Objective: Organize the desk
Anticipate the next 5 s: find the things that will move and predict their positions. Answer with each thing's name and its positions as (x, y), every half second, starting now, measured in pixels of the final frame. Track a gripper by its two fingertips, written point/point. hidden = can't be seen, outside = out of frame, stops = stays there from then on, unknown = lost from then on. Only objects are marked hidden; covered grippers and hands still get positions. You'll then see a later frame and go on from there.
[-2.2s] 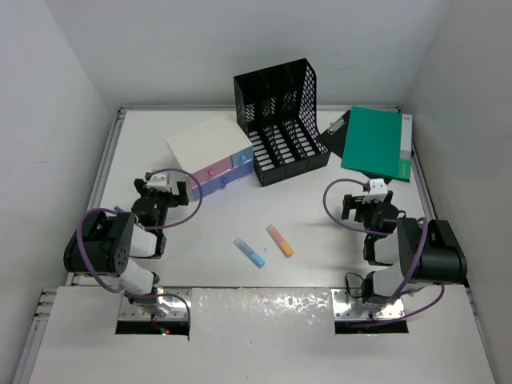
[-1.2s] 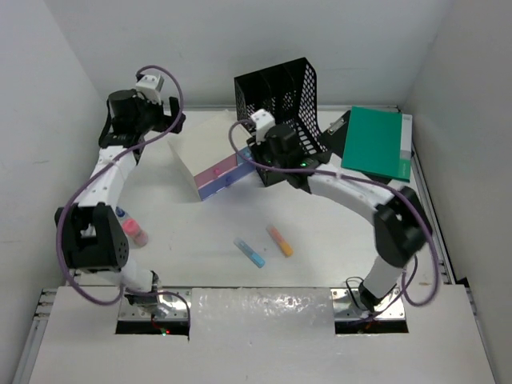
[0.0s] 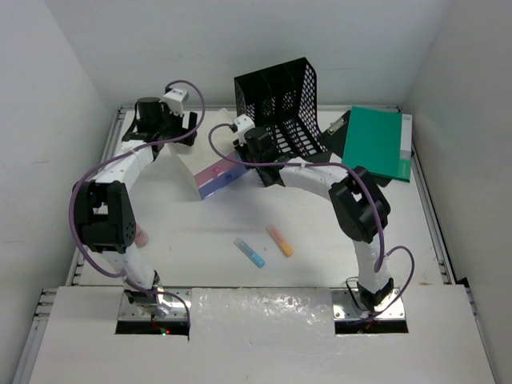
orange highlighter: (279, 241) (279, 241) (279, 241) (280, 242) (272, 229) (250, 165) (254, 156) (257, 168) stops
blue highlighter: (250, 253) (250, 253) (250, 253) (250, 253) (250, 253) (250, 253) (250, 253) (250, 253) (250, 253) (250, 233) (251, 176)
light blue drawer: (238, 145) (246, 155) (253, 164) (257, 166) stops
robot's left gripper: (174, 125)/(197, 133) (172, 125)/(196, 133) (171, 123)/(195, 132) (171, 121)/(195, 130) (168, 121)/(193, 131) (167, 117)/(192, 127) (168, 119)/(192, 129) stops
robot's right gripper: (243, 155)/(249, 151) (248, 156)/(250, 155) (262, 185)/(275, 174) (272, 240)/(288, 221) (285, 248)/(286, 246) (251, 156)/(254, 152) (260, 160)/(263, 157) (252, 165)/(271, 147) (237, 261)/(245, 236) (247, 255)/(247, 253) (240, 157)/(243, 155)

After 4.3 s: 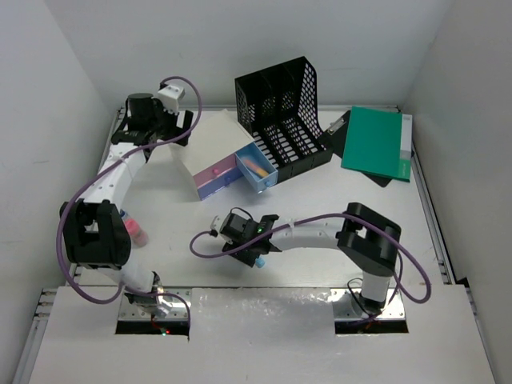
blue highlighter: (250, 253) (251, 195) (253, 147) (260, 168) hidden hidden hidden hidden (256, 163) stops
pink drawer: (207, 160) (207, 160) (207, 160) (207, 160) (207, 160) (207, 160) (205, 158) (206, 160) (219, 178) stops
robot's left gripper: (166, 122)/(191, 132) (165, 122)/(190, 132) (165, 122)/(190, 133) (166, 126)/(191, 136) (171, 129)/(194, 138) (172, 130)/(195, 139) (171, 129)/(195, 138) (171, 128)/(194, 138) (171, 127)/(194, 136) (161, 115)/(187, 125) (99, 143)/(136, 153)
robot's right gripper: (246, 259)/(252, 245) (232, 227)/(233, 225) (252, 148)/(255, 146) (253, 159)/(270, 144) (215, 187)/(223, 179) (210, 170)/(218, 165) (210, 168)/(217, 164) (213, 168)/(216, 166) (225, 197)/(232, 191) (204, 229)/(214, 199) (155, 233)/(161, 206)

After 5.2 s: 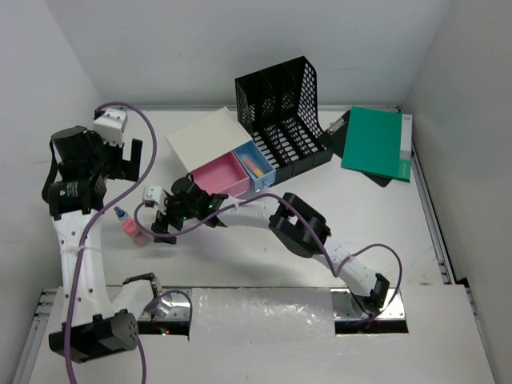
pink-capped tube: (135, 232) (135, 232) (133, 230) (134, 230) (144, 221) (172, 185) (205, 160) (216, 181) (220, 184) stops
light blue drawer: (254, 165) (254, 165) (254, 165) (254, 165) (254, 165) (254, 165) (254, 165) (254, 165) (254, 165) (249, 160) (240, 151)
robot's left gripper: (101, 153)/(138, 161) (104, 157)/(138, 165) (102, 156)/(138, 164) (101, 156)/(136, 165) (100, 157)/(135, 165) (85, 110)/(125, 119) (148, 128)/(176, 137) (161, 127)/(188, 135) (173, 119)/(199, 129) (177, 124)/(199, 134) (181, 121)/(201, 131)
robot's right gripper: (154, 240)/(158, 214) (141, 236)/(147, 213) (136, 233)/(140, 214) (129, 232)/(131, 222) (145, 236)/(147, 227) (170, 165)/(174, 154) (218, 174)/(220, 164) (220, 181)/(225, 158) (263, 162)/(263, 161) (269, 170)/(270, 170) (254, 153)/(254, 152)

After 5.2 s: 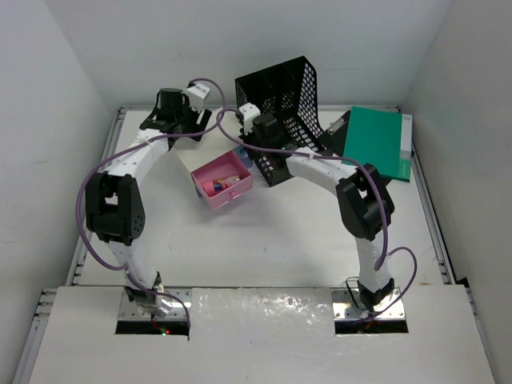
pink-capped tube: (221, 185) (222, 181) (216, 175) hidden hidden hidden hidden hidden hidden hidden hidden
pink drawer: (222, 181) (222, 179) (215, 171) (201, 154) stops
wide purple-blue drawer: (215, 164) (215, 164) (215, 164) (213, 161) (213, 161) (213, 161) (215, 165) (227, 187) stops
robot's left gripper: (182, 120)/(201, 130) (181, 119)/(201, 130) (182, 119)/(201, 130) (182, 120)/(201, 130) (183, 119)/(202, 130) (183, 119)/(202, 130) (183, 119)/(202, 130) (174, 123)/(199, 137) (103, 196)/(135, 203) (115, 219)/(141, 221) (125, 217)/(133, 217)
robot's right gripper: (245, 146)/(246, 146) (260, 159)/(261, 158) (232, 186)/(232, 186) (217, 162)/(218, 161) (225, 177)/(232, 173) (220, 174)/(226, 171) (227, 180)/(230, 179) (228, 217)/(247, 200) (231, 226)/(248, 205) stops

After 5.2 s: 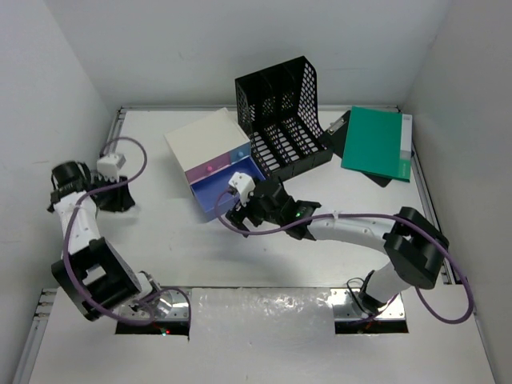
small clear bottle with blue cap: (127, 206) (216, 167) hidden hidden hidden hidden hidden hidden hidden hidden hidden
wide purple-blue drawer: (228, 189) (228, 189) (227, 188) (227, 187) (227, 187) (217, 170) (210, 160) stops
robot's left gripper: (128, 201)/(136, 202) (224, 160)/(229, 167) (216, 172)/(227, 193) (235, 131)/(252, 156) (159, 93)/(183, 103) (178, 108)/(194, 115) (181, 106)/(195, 113) (180, 107)/(196, 115) (183, 110)/(199, 118) (192, 116)/(208, 127) (191, 118)/(207, 129)
robot's right gripper: (232, 221)/(249, 197) (275, 188)/(301, 173) (288, 196)/(315, 181) (283, 198)/(294, 188) (256, 210)/(257, 210) (234, 190)/(234, 190) (225, 172)/(225, 172) (295, 109)/(320, 100) (374, 152)/(396, 163) (382, 158)/(405, 171) (395, 158)/(418, 171)

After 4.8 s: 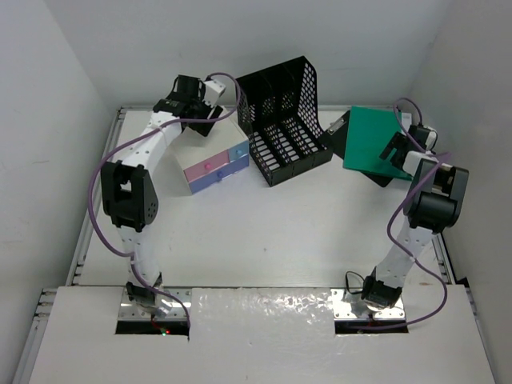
green folder: (379, 143) (377, 143) (373, 142) (373, 144) (374, 145) (374, 145) (374, 145) (374, 143) (374, 146) (376, 160) (370, 170)
robot's left gripper: (191, 117)/(208, 129) (190, 118)/(206, 129) (192, 122)/(208, 135) (205, 129)/(220, 144) (204, 130)/(219, 146) (205, 129)/(220, 145) (204, 129)/(219, 145) (206, 130)/(221, 146) (249, 125)/(257, 147) (295, 125)/(297, 155) (321, 128)/(316, 158)
robot's right gripper: (388, 158)/(410, 171) (395, 151)/(418, 162) (394, 164)/(399, 167) (380, 187)/(385, 189) (374, 185)/(385, 178) (377, 184)/(385, 175) (382, 179)/(384, 174) (385, 173)/(386, 173) (382, 165)/(383, 165) (390, 183)/(391, 183) (381, 187)/(382, 186)

